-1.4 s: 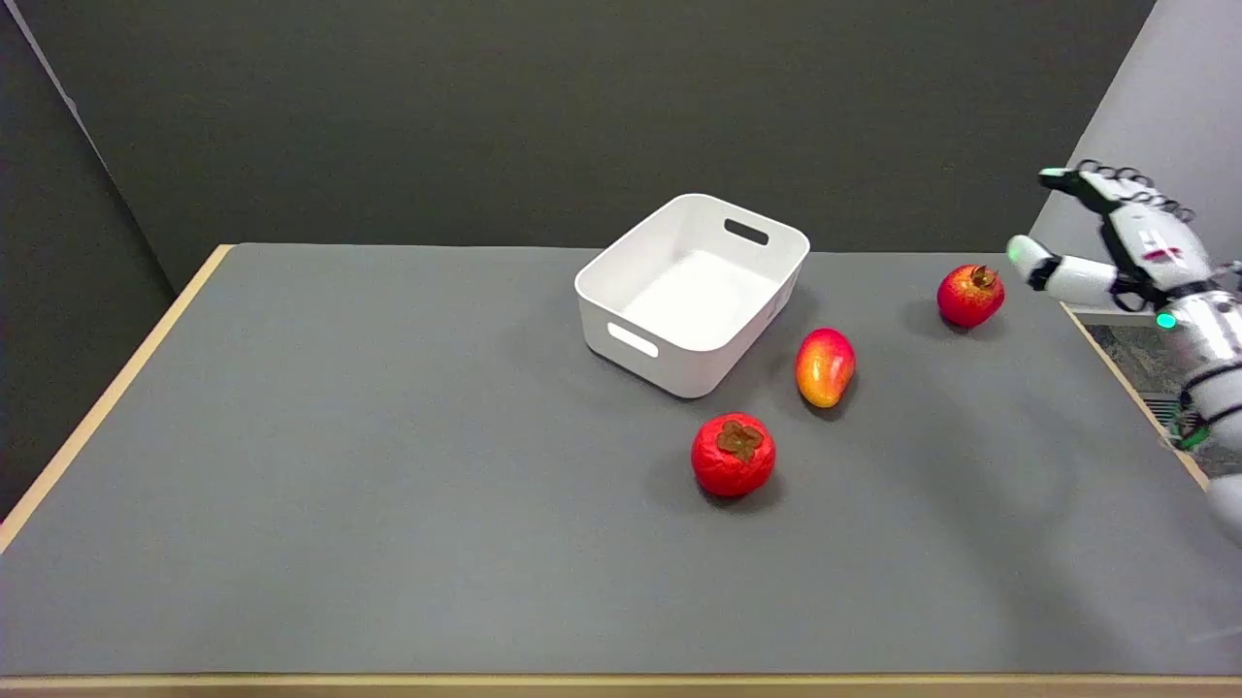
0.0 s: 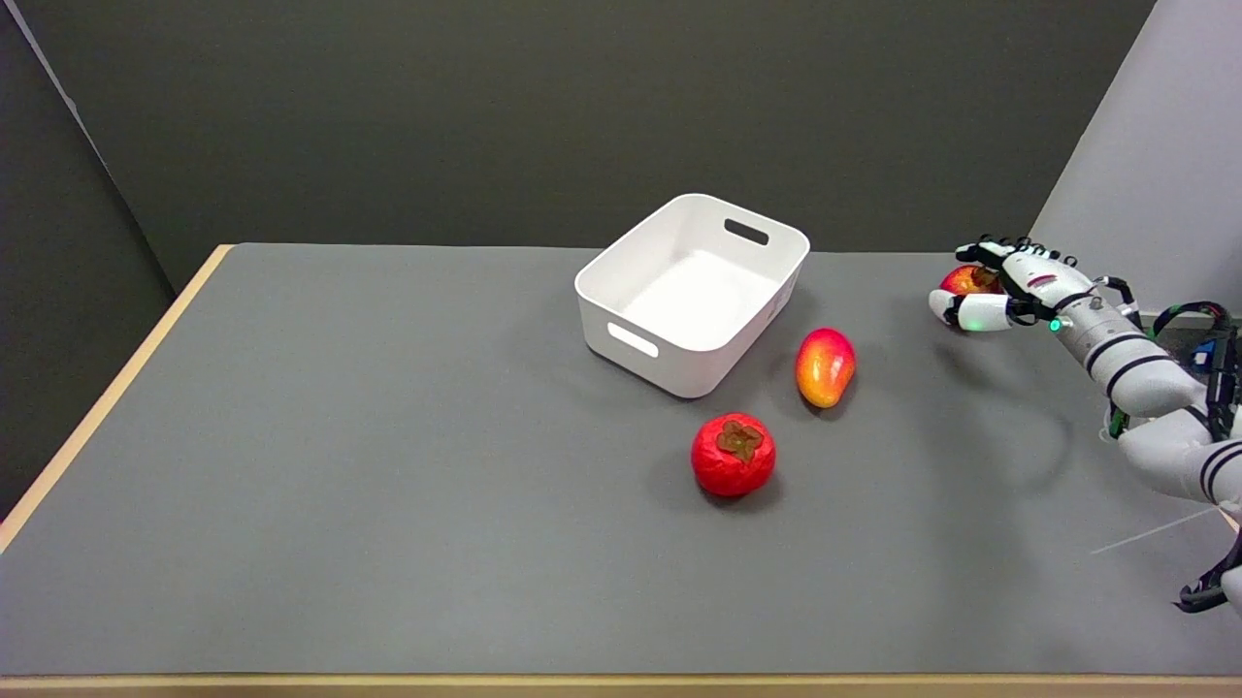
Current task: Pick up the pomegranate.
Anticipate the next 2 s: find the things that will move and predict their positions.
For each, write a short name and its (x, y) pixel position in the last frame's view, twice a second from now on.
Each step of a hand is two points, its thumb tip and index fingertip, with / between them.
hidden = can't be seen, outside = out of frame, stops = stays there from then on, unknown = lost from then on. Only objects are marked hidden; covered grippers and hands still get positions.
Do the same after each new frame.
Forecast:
red pomegranate: (970, 297) (966, 298) (962, 302) (955, 301) (943, 236)
white robot hand: (935, 299)/(959, 254) (930, 306)/(949, 257) (939, 320)/(942, 266) (935, 325)/(936, 268) (919, 267)/(929, 198)

